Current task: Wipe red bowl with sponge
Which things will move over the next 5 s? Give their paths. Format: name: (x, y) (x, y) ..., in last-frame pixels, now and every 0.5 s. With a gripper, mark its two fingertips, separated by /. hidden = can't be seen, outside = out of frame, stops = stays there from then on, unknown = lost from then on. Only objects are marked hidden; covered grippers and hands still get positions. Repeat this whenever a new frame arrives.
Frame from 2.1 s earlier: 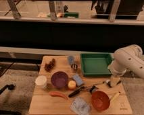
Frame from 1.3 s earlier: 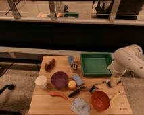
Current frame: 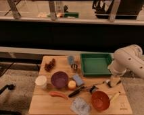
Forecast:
robot's right gripper: (112, 84)/(108, 68) (112, 84)/(108, 68) (112, 84)/(108, 68) (112, 84)/(108, 68) (112, 84)/(108, 68) (110, 84)/(106, 68) (106, 84)/(101, 68) (99, 85)/(95, 69) (94, 86)/(90, 70) (90, 87)/(86, 72) (85, 87)/(80, 72)

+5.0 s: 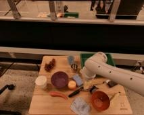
robot's right gripper: (85, 87)/(80, 72) (82, 87)/(77, 72) (80, 85)/(76, 71) (80, 85)/(75, 71) (79, 85)/(75, 71) (78, 85)/(74, 72) (78, 85)/(74, 72) (78, 86)/(74, 73) (78, 86)/(74, 74) (77, 83)/(75, 78) (76, 78)/(76, 77)

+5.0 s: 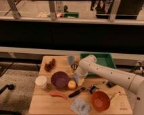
blue sponge: (78, 79) (79, 78) (81, 78) (85, 80) (88, 83) (91, 85) (93, 88) (95, 91) (95, 93) (95, 96) (95, 97)
robot's right gripper: (76, 78)/(76, 77) (78, 77)/(77, 77) (81, 78)/(80, 78) (84, 80)/(83, 79) (88, 81)/(87, 80) (91, 84)/(90, 83) (92, 86)/(91, 85) (94, 90)/(94, 89) (94, 93)/(94, 92) (93, 94)/(93, 93) (95, 97)/(95, 96)

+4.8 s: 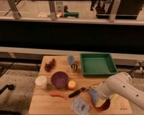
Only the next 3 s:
blue sponge: (95, 97) (96, 98) (97, 99) (97, 100) (98, 101) (97, 100) (95, 100)
red bowl: (101, 101) (101, 101) (101, 101) (101, 101) (101, 101) (99, 101) (97, 100)
yellow banana: (115, 98) (115, 98) (115, 98) (114, 98) (114, 98) (113, 99) (112, 101)
robot's right gripper: (94, 96)/(94, 94) (97, 97)/(96, 96) (97, 99)/(97, 97) (97, 99)/(97, 98) (98, 100)/(97, 98) (96, 99)/(96, 97) (95, 98)/(95, 97)

